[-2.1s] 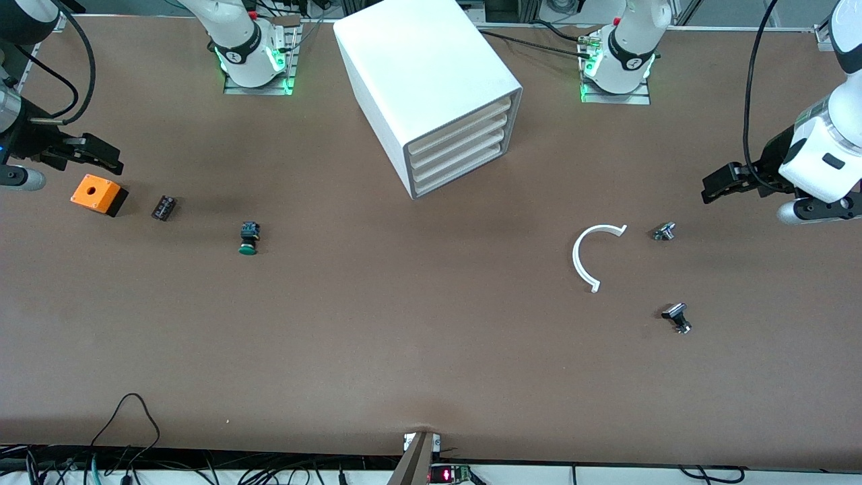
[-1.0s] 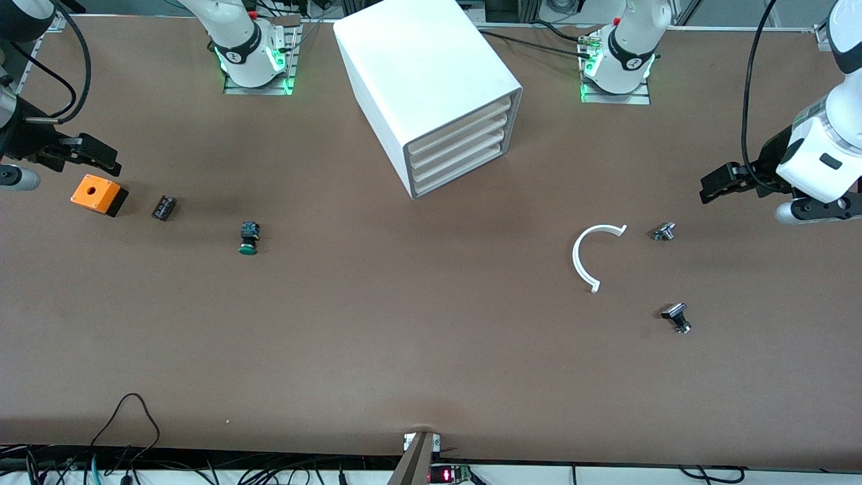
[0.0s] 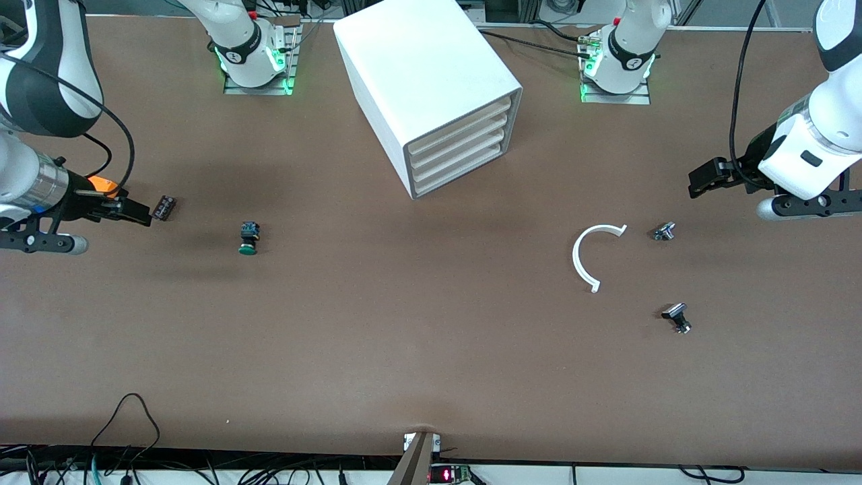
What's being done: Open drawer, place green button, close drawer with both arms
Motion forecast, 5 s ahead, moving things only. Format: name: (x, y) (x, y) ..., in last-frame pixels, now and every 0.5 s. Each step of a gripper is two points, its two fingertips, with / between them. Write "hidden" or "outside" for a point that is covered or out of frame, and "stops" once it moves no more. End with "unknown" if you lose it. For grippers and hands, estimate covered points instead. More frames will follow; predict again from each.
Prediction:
robot's left gripper: (692, 193)/(744, 189) (692, 194)/(744, 190) (690, 198)/(742, 195) (671, 189)/(725, 188) (657, 216)/(707, 216) (595, 202)/(632, 203) (541, 184)/(568, 190) (491, 167)/(512, 175) (472, 152)/(490, 161) (473, 147)/(482, 151) (472, 144)/(480, 147)
robot's right gripper: (101, 218)/(147, 222) (144, 244)/(186, 246) (174, 267)/(213, 267) (201, 270)/(238, 271) (209, 269)/(244, 269) (219, 258)/(254, 259) (226, 243)/(261, 245) (232, 235)/(266, 237) (231, 232)/(264, 234) (237, 233)/(261, 235) (244, 235)/(259, 235)

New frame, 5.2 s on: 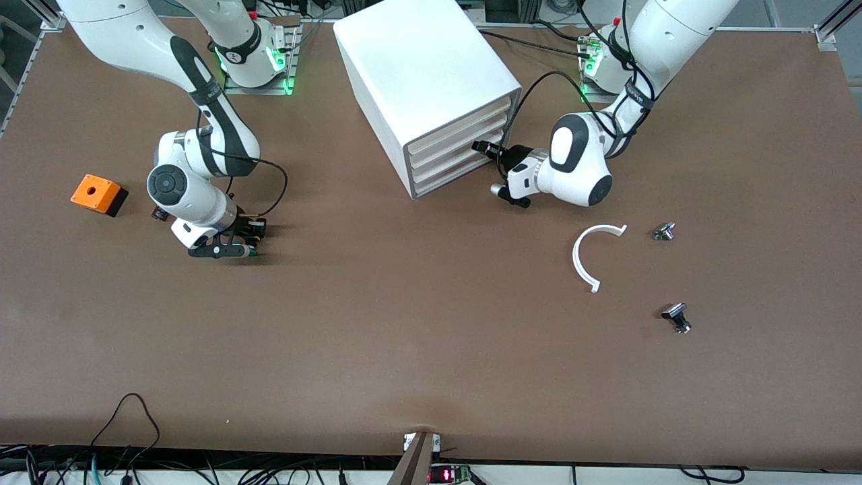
green push button: (249, 238) (249, 240) (237, 259) (236, 268) (269, 268) (318, 252) (366, 222) (412, 193) (438, 186) (461, 189) (469, 197)
white drawer: (435, 117) (455, 150) (475, 182) stops
robot's left gripper: (473, 146)/(480, 150) (495, 180)/(502, 183) (518, 212)/(524, 215) (521, 229)/(542, 235) (589, 260)/(619, 273) (693, 231)/(736, 249) (739, 190)/(796, 199) (743, 192)/(797, 193) stops
robot's right gripper: (244, 235)/(259, 235) (242, 240)/(257, 239) (227, 255)/(243, 253) (226, 265)/(244, 262) (260, 266)/(279, 260) (305, 251)/(322, 242) (363, 221)/(378, 209) (397, 201)/(409, 187) (427, 198)/(430, 182) (452, 204)/(449, 188) (464, 210)/(459, 196)

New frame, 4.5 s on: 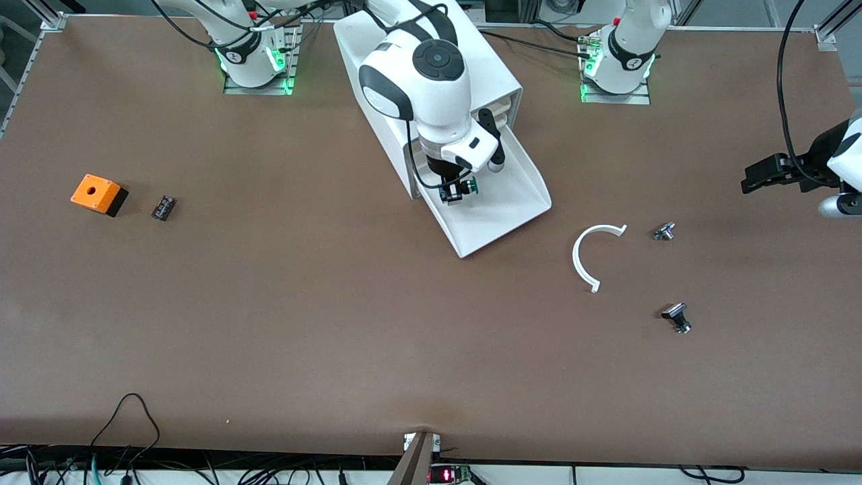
green push button: (461, 189) (469, 197) (470, 200) stops
robot's left gripper: (745, 188)/(798, 188) (744, 188)/(798, 187) (744, 188)/(798, 187) (744, 188)/(798, 187) (744, 188)/(798, 187) (744, 188)/(798, 187) (743, 189)/(797, 188) (739, 192)/(792, 191) (728, 200)/(778, 200) (710, 212)/(757, 212) (633, 251)/(674, 245)
robot's right gripper: (452, 204)/(449, 188) (464, 210)/(459, 196) (467, 212)/(462, 199) (467, 215)/(462, 201) (470, 216)/(463, 198) (471, 225)/(461, 194) (462, 220)/(457, 186) (436, 216)/(437, 179) (369, 235)/(389, 198) (314, 225)/(357, 201) (249, 234)/(303, 225)

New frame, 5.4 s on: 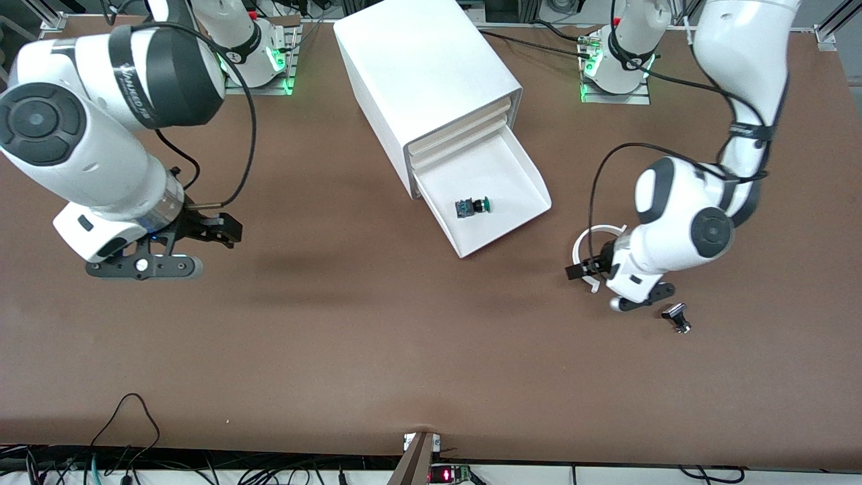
white drawer: (477, 185) (477, 185) (473, 179) (463, 164) (451, 145) (440, 125) (435, 117) stops
robot's left gripper: (566, 273)/(599, 263) (530, 269)/(561, 259) (511, 250)/(540, 240) (479, 211)/(509, 204) (466, 178)/(497, 172) (459, 168)/(490, 164) (464, 183)/(495, 179) (535, 222)/(570, 224) (589, 212)/(634, 218) (693, 174)/(745, 172) (701, 179)/(753, 176)
robot's right gripper: (172, 241)/(228, 242) (150, 225)/(206, 230) (141, 229)/(194, 236) (123, 216)/(172, 224) (121, 212)/(170, 217) (100, 211)/(150, 213) (90, 211)/(139, 214) (79, 203)/(131, 206) (62, 201)/(114, 204) stops

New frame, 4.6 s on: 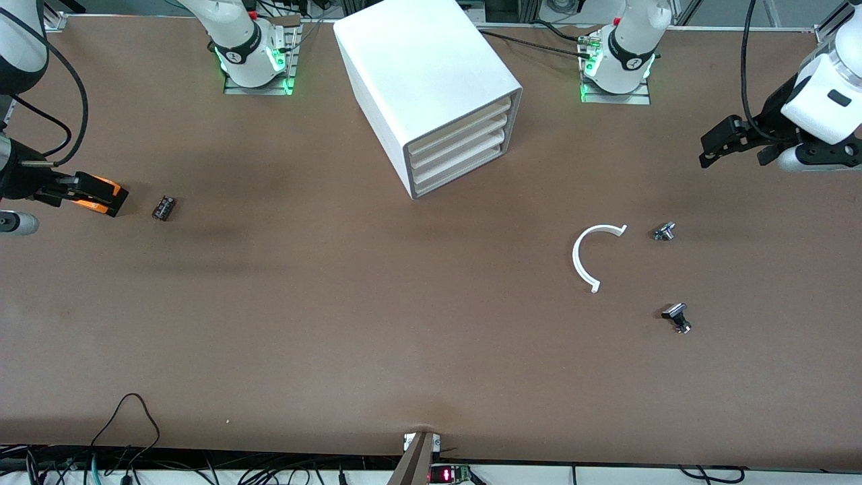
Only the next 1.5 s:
robot's left gripper: (702, 164)/(756, 162) (700, 183)/(752, 180) stops

